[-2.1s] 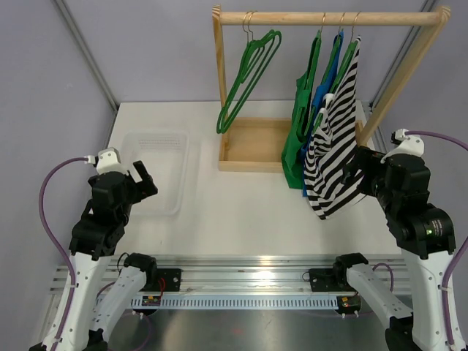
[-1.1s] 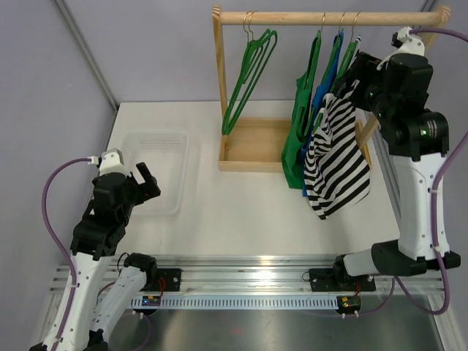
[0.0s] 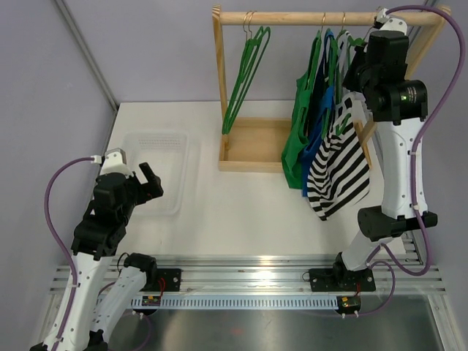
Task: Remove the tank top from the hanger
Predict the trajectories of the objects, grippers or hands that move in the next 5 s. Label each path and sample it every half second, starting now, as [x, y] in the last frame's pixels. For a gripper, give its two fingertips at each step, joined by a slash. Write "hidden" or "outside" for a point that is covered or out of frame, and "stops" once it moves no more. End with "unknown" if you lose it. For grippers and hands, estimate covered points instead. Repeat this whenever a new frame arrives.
black-and-white striped tank top: [339, 145] [346, 144] [347, 173] [337, 205] [325, 223] [315, 225] [290, 226] [288, 225] [287, 230] [275, 237] [263, 233]
green plastic hanger: [347, 80] [362, 96] [362, 153] [348, 200] [330, 221] [321, 227] [304, 204] [329, 143] [390, 106] [413, 112] [358, 117]
robot's left gripper: [131, 186]/[159, 178] [133, 185]/[161, 178] [179, 169]/[203, 173] [244, 180]/[268, 196] [256, 181]/[278, 191] [251, 179]/[252, 179] [215, 166]/[215, 166] [246, 225]/[247, 225] [240, 227]/[240, 228] [210, 201]/[210, 201] [184, 197]/[210, 204]
robot's right gripper: [352, 75]/[352, 75] [367, 85]/[367, 85] [374, 151]/[375, 151] [338, 220]/[339, 220] [325, 226]/[325, 225] [323, 222]/[323, 222] [316, 221]/[316, 221] [309, 159]/[310, 159] [408, 158]/[409, 158] [392, 154]/[393, 155] [359, 114]/[360, 114]

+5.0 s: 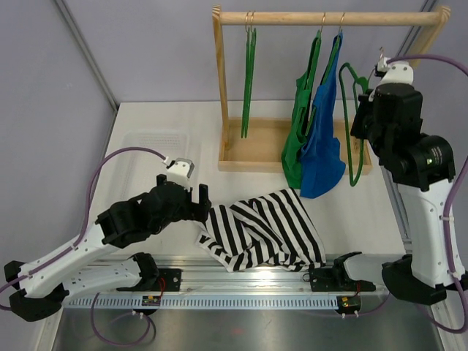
black-and-white striped tank top: [263, 233] [263, 233] [263, 233] [263, 233] [263, 233] [263, 233] [263, 233] [262, 232] [252, 226] [201, 187] [147, 160]
green plastic hanger: [358, 118] [365, 91] [359, 81] [359, 80] [360, 80] [363, 85] [360, 81] [357, 80] stops
robot's left gripper: [183, 196]/[210, 203] [184, 200]/[208, 211] [184, 201]/[209, 212] [184, 201]/[209, 212] [185, 201]/[210, 212] [189, 201]/[214, 211] [236, 205]/[260, 218] [248, 228]/[266, 240] [243, 224]/[243, 224] [186, 156]/[186, 156] [131, 130]/[132, 129]
robot's right gripper: [360, 118]/[360, 118] [367, 86]/[368, 86] [363, 79]/[363, 79] [363, 80]/[363, 80] [359, 94]/[370, 94] [355, 91]/[390, 94] [373, 120]/[412, 126] [344, 149]/[376, 146] [340, 150]/[371, 145] [340, 150]/[371, 145] [338, 139]/[367, 133]

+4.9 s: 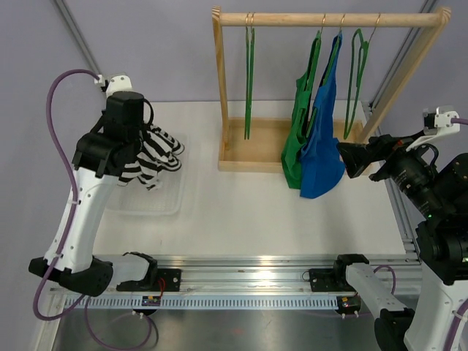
black-and-white striped tank top: [148, 156] [143, 186] [139, 184] stops
blue tank top: [322, 132] [322, 132] [322, 132] [322, 132] [322, 131] [323, 129] [334, 121] [335, 157] [328, 209] [321, 222] [319, 218]
green plastic hanger: [325, 83] [325, 83] [325, 83] [325, 83] [329, 82] [336, 80] [352, 83] [345, 144] [336, 206] [330, 221] [328, 215]
robot's left gripper: [132, 127]/[132, 127] [135, 166]/[164, 161] [148, 184]/[176, 183] [153, 184]/[180, 183] [156, 184]/[184, 184] [158, 184]/[185, 185] [160, 184]/[187, 185] [191, 177]/[215, 185] [249, 165]/[275, 179] [270, 164]/[287, 175] [270, 168]/[289, 181]
robot's right gripper: [340, 142]/[370, 137] [321, 78]/[337, 79] [314, 74]/[329, 77] [320, 71]/[335, 73] [332, 70]/[336, 70] [338, 68]/[339, 68] [360, 63]/[361, 63] [356, 140]/[357, 140] [349, 207]/[350, 207] [340, 215]/[341, 215] [337, 204]/[338, 204]

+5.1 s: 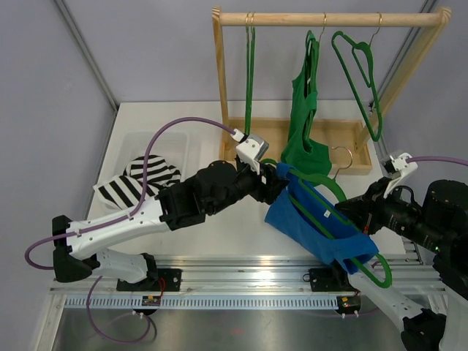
blue tank top: [319, 218] [318, 218] [294, 211] [289, 207] [291, 211] [268, 230] [221, 233] stops
green plastic hanger: [361, 81] [358, 79] [360, 80] [360, 80] [360, 80] [360, 79] [359, 78] [354, 79] [350, 80] [352, 80] [355, 80]
green plastic hanger: [328, 214] [325, 214] [308, 211] [308, 159] [330, 101] [409, 109] [352, 138] [346, 110] [340, 82] [343, 80] [345, 80]
robot's left gripper: [272, 169]/[288, 180] [277, 174]/[278, 175] [226, 155]/[228, 156] [236, 187]/[237, 188] [257, 249]/[257, 250] [228, 224]/[229, 225] [177, 200]/[201, 209] [171, 204]/[197, 217] [174, 204]/[199, 217] [174, 204]/[200, 217] [187, 207]/[213, 219]
robot's right gripper: [337, 203]/[337, 203] [334, 203]/[335, 202] [320, 206]/[321, 205] [316, 192]/[317, 191] [351, 130]/[351, 129] [451, 122]/[452, 122] [360, 130]/[361, 130] [347, 79]/[348, 79] [347, 67]/[348, 67] [346, 70]/[347, 70] [351, 71]/[369, 71]

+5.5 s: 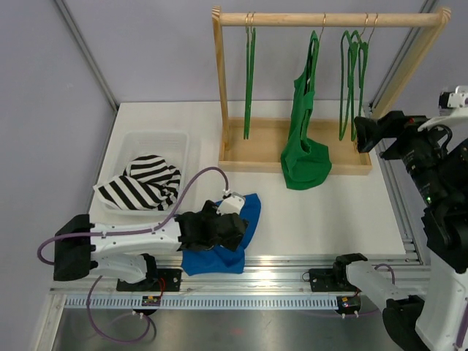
blue tank top: [219, 234] [220, 235] [215, 215] [155, 165] [153, 177] stops
green tank top: [304, 128] [304, 128] [304, 128] [304, 128] [304, 128] [304, 128] [304, 128] [306, 126] [307, 123] [309, 125] [306, 143]
green plastic hanger: [310, 83] [310, 83] [310, 83] [310, 83] [310, 83] [310, 83] [311, 83] [315, 81] [318, 78] [317, 93] [311, 128]
robot's left gripper: [211, 223]/[235, 236] [223, 237]/[225, 238] [201, 191]/[201, 191] [140, 138]/[141, 138] [127, 158]/[153, 148] [142, 178]/[169, 174] [144, 182]/[171, 178] [145, 180]/[172, 178] [146, 180]/[173, 178] [152, 179]/[178, 178] [182, 164]/[206, 168]
robot's right gripper: [357, 116]/[394, 115] [331, 145]/[361, 138] [335, 151]/[366, 143] [338, 155]/[370, 145] [323, 128]/[346, 121] [309, 74]/[331, 79] [312, 75]/[322, 76] [322, 73]/[323, 74] [323, 71]/[324, 71] [330, 69]/[332, 69] [322, 120]/[324, 120]

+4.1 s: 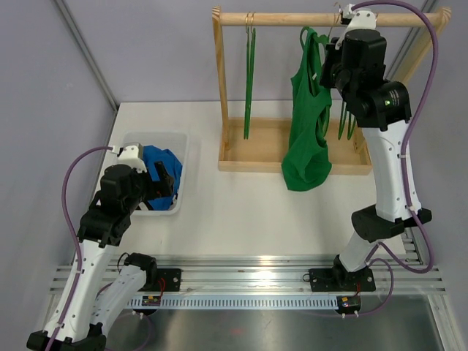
green tank top: [308, 122] [309, 126] [303, 155] [294, 190] [286, 207] [274, 208] [264, 207] [262, 209] [266, 211] [274, 212] [289, 209]
green plastic hanger: [318, 78] [317, 98] [306, 145] [297, 186] [293, 201] [288, 201] [281, 204] [275, 204] [271, 182] [282, 146] [332, 105]
robot's left gripper: [147, 180]/[173, 178] [156, 177]/[182, 177] [194, 165]/[218, 171] [230, 171]/[254, 180] [244, 172]/[247, 173] [202, 164]/[202, 164] [215, 181]/[216, 181] [202, 188]/[203, 188] [190, 171]/[190, 171] [251, 230]/[251, 230] [251, 248]/[251, 248]
robot's right gripper: [325, 68]/[327, 68] [329, 80]/[331, 80] [319, 139]/[320, 139] [307, 189]/[308, 188] [306, 189]/[307, 189] [302, 196]/[302, 196] [298, 204]/[299, 203] [293, 196]/[293, 195] [294, 201]/[294, 200] [298, 158]/[299, 158] [350, 140]/[351, 139]

